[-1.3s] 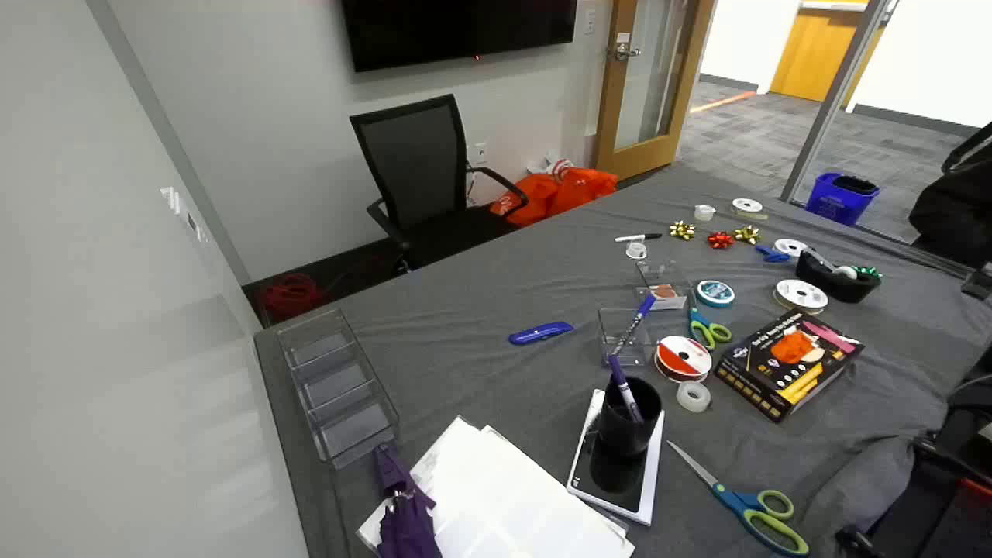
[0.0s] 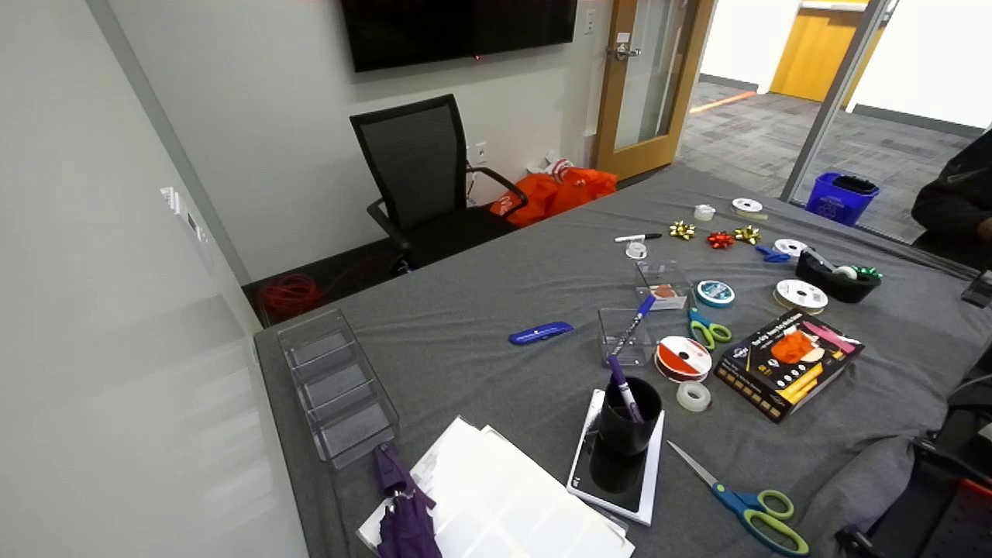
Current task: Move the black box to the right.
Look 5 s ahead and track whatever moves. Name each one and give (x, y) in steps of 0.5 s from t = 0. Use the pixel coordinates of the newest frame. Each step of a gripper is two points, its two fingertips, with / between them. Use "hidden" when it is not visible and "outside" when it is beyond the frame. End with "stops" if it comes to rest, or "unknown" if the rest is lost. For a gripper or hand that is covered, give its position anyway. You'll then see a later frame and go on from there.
black robot gripper: outside outside outside outside outside outside (891, 253)/(942, 274) (818, 238)/(873, 267) (804, 258)/(860, 294) (797, 270)/(859, 307) (775, 312)/(847, 346)

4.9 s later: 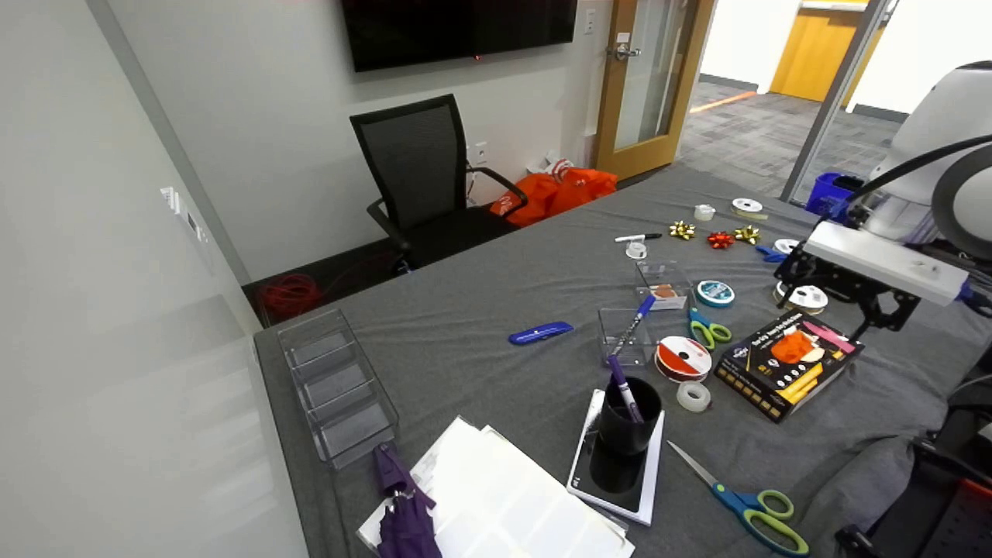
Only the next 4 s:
black box with orange print: (789, 364) (789, 364) (789, 364) (789, 364) (793, 360) (810, 348) (832, 338) (845, 333) (845, 333)
black robot gripper: (780, 305)/(853, 339) (762, 331)/(831, 366) (742, 350)/(801, 384) (724, 361)/(778, 398) (728, 357)/(782, 394) (746, 346)/(801, 381) (767, 336)/(824, 371) (781, 330)/(841, 366) (786, 327)/(849, 364)

